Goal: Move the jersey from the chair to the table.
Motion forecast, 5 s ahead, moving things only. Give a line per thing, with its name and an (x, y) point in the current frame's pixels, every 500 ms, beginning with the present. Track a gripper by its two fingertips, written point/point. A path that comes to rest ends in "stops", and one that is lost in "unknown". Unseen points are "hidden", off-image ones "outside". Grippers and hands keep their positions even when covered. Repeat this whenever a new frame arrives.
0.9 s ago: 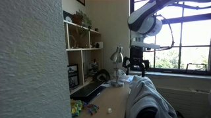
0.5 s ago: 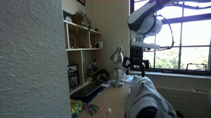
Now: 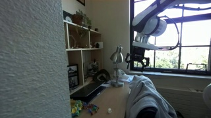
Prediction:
grey jersey: (148, 99) (148, 99) (148, 99) (148, 99) (148, 100) (148, 100) (148, 98) (143, 90) (131, 79) (113, 67) (105, 58)
gripper: (141, 72)/(128, 69) (151, 73)/(139, 70) (152, 82)/(140, 80) (149, 88)/(137, 86) (145, 89)/(139, 89) (140, 88)/(140, 88) (132, 81)/(131, 81) (123, 64)/(123, 63) (115, 40)/(114, 40) (100, 21)/(99, 21) (95, 6)/(94, 5)

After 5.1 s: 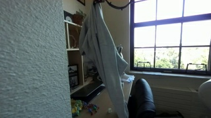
grey jersey: (104, 56) (90, 58) (80, 60) (77, 69) (75, 80) (78, 90) (81, 97) (82, 102) (82, 104) stops
small white cap: (110, 110) (95, 113) (94, 113) (94, 113) (94, 113) (94, 113) hidden hidden hidden hidden hidden
gripper: (94, 3)/(93, 2) outside outside (70, 16)/(70, 15) (68, 32)/(67, 32) (72, 54)/(71, 53) (73, 73)/(72, 72) (68, 83)/(67, 83) (68, 94)/(68, 94) (66, 92)/(62, 88) (73, 73)/(61, 66)

